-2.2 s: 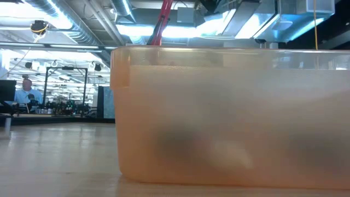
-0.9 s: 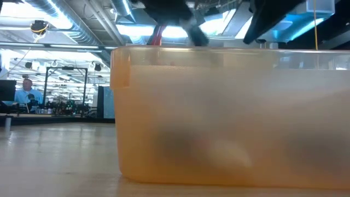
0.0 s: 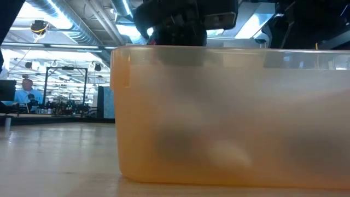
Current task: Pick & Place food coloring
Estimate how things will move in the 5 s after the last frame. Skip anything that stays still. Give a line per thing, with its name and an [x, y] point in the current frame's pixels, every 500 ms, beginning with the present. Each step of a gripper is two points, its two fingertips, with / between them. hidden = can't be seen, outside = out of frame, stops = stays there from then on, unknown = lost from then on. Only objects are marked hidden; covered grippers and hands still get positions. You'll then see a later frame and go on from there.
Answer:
left black gripper: [189, 101]/[180, 101] [190, 106]/[182, 106] [189, 100]/[182, 100] [169, 74]/[162, 70] [149, 49]/[143, 39] [129, 23]/[124, 9] [126, 18]/[116, 17] [122, 12]/[108, 26] [104, 7]/[94, 14] [94, 5]/[90, 4] [92, 14]/[90, 9]
right black gripper: [271, 89]/[277, 90] [271, 90]/[277, 92] [272, 88]/[278, 89] outside outside outside outside outside outside [282, 8]/[286, 9] [277, 17]/[278, 13]

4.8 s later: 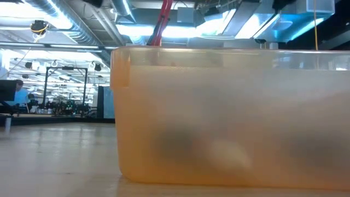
left black gripper: [101, 7]/[97, 5] [79, 24]/[80, 13] [68, 32]/[68, 16] [86, 31]/[78, 21] [95, 49]/[89, 40] [96, 51]/[92, 43] stops
right black gripper: [275, 9]/[278, 10] [281, 29]/[278, 18] [281, 40]/[279, 23] [270, 38]/[280, 29] [273, 47]/[279, 42] [275, 47]/[285, 39] stops

